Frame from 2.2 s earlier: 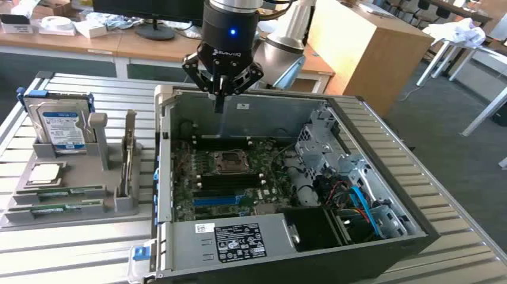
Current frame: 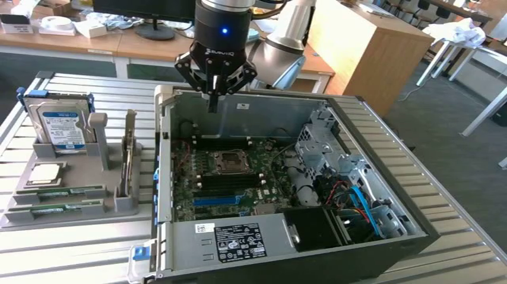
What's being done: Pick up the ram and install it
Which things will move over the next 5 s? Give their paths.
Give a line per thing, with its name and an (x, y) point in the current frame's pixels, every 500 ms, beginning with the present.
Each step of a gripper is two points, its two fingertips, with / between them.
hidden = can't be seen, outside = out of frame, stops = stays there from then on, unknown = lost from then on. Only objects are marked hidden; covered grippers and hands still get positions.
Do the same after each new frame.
gripper: (211, 109)/(211, 109) (209, 109)/(209, 109) (206, 109)/(206, 109) (204, 109)/(204, 109) (201, 109)/(201, 109) (198, 109)/(198, 109) (194, 109)/(194, 109) (191, 109)/(190, 109) (187, 109)/(187, 109) (184, 109)/(184, 109) (180, 109)/(180, 109)

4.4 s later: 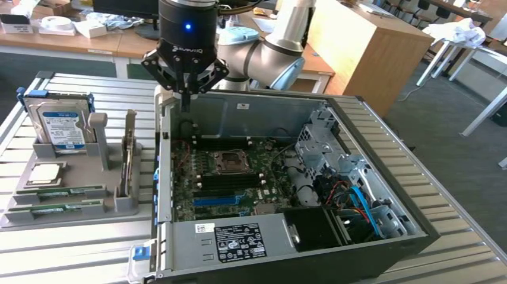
gripper: (184, 109)/(184, 109) (181, 109)/(181, 109) (178, 109)/(178, 109) (174, 108)/(174, 108) (170, 108)/(170, 108) (165, 108)/(165, 108) (161, 108)/(161, 108) (156, 108)/(156, 108) (151, 108)/(151, 108) (146, 108)/(146, 108) (140, 107)/(140, 107)

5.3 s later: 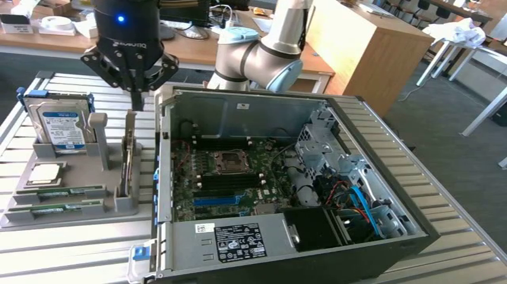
gripper: (137, 107)/(136, 107) (131, 107)/(130, 107) (124, 107)/(124, 107) (117, 106)/(117, 106) (110, 106)/(110, 106) (103, 106)/(103, 106) (96, 105)/(96, 105) (89, 105)/(89, 105) (80, 105)/(80, 105) (66, 104)/(66, 104) (53, 104)/(53, 104)

